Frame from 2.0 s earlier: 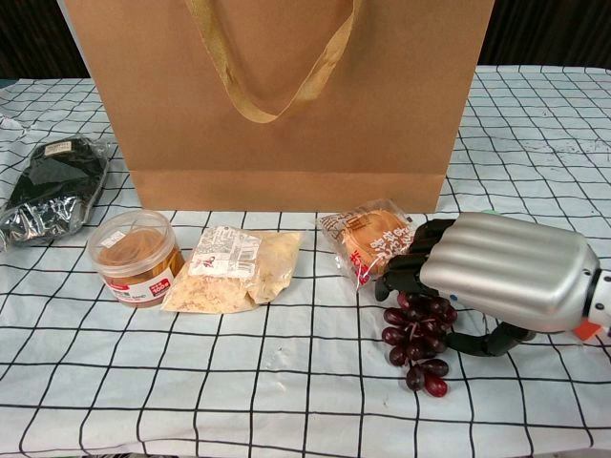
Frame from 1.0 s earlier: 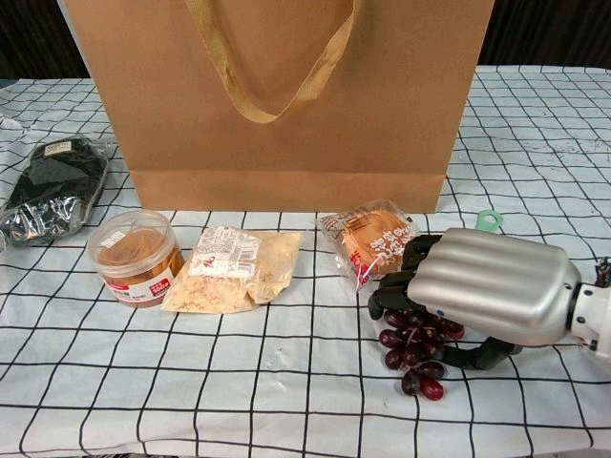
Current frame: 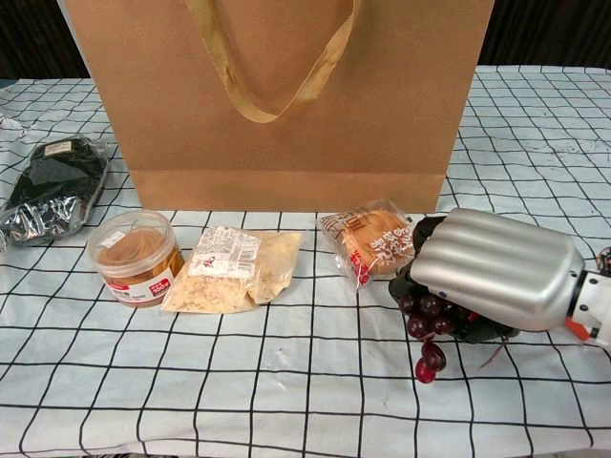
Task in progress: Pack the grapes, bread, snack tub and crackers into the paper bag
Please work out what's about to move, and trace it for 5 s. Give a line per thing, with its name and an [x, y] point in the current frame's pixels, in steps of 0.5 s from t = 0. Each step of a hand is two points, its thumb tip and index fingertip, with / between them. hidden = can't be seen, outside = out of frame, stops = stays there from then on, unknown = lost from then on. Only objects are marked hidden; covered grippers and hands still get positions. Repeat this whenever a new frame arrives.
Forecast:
bunch of red grapes: [437, 316] [489, 224] hidden hidden hidden hidden hidden hidden hidden hidden hidden
right robot hand: [451, 330]/[402, 303] [496, 243]/[446, 216] outside outside outside outside outside outside [605, 233]/[513, 125] [479, 279]/[401, 182] [407, 271]/[335, 190]

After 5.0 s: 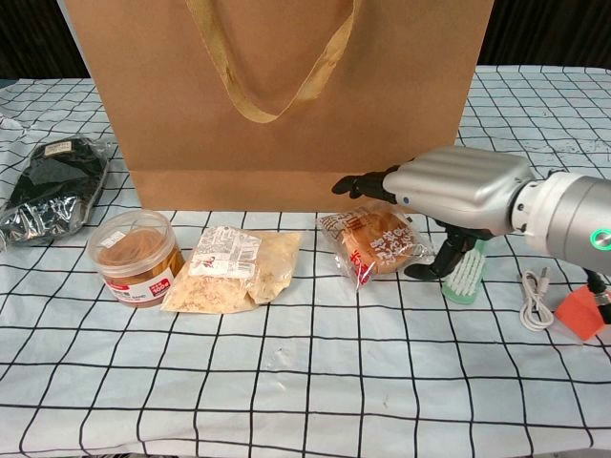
wrapped bread bun: [374, 241] [374, 241] [373, 244] [375, 234] [523, 86] hidden hidden hidden hidden hidden hidden
right robot hand: [407, 271]/[335, 190] [395, 270]/[323, 198] [380, 273]/[323, 215] [376, 259]/[328, 206] outside outside outside outside outside outside outside

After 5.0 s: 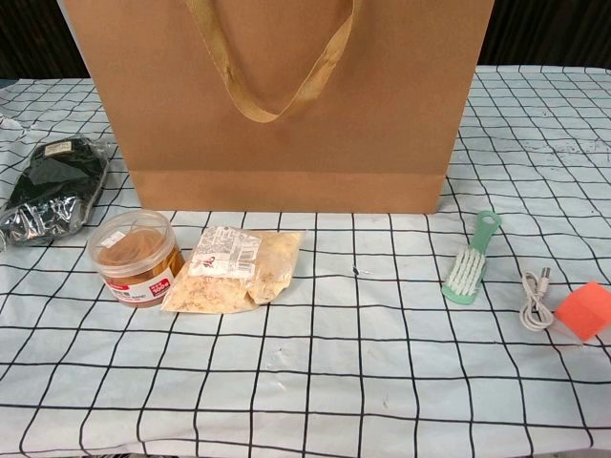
clear plastic snack tub: [136, 259] [136, 259] [136, 259] [136, 259] [135, 258] [129, 250] [111, 228] [113, 141] [141, 10] hidden hidden
left robot hand: outside outside [0, 281]/[36, 156] [115, 300]/[185, 191] [135, 299]/[201, 205] [138, 292]/[191, 219] [129, 268]/[169, 208] [132, 176]/[174, 127] [153, 29]/[199, 0] outside outside

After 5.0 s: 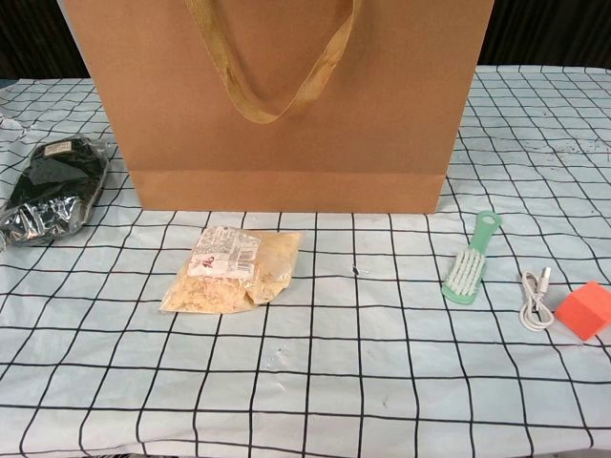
clear packet of crackers: [234, 271] [234, 271] [234, 271] [234, 271] [234, 271] [234, 271] [234, 271] [240, 266] [254, 251] [260, 139] hidden
left robot hand: outside outside outside outside [0, 234]/[14, 98] [54, 277]/[118, 151] [159, 310]/[232, 202] [222, 299]/[275, 225] [246, 264]/[283, 217] [241, 169]/[294, 78] outside

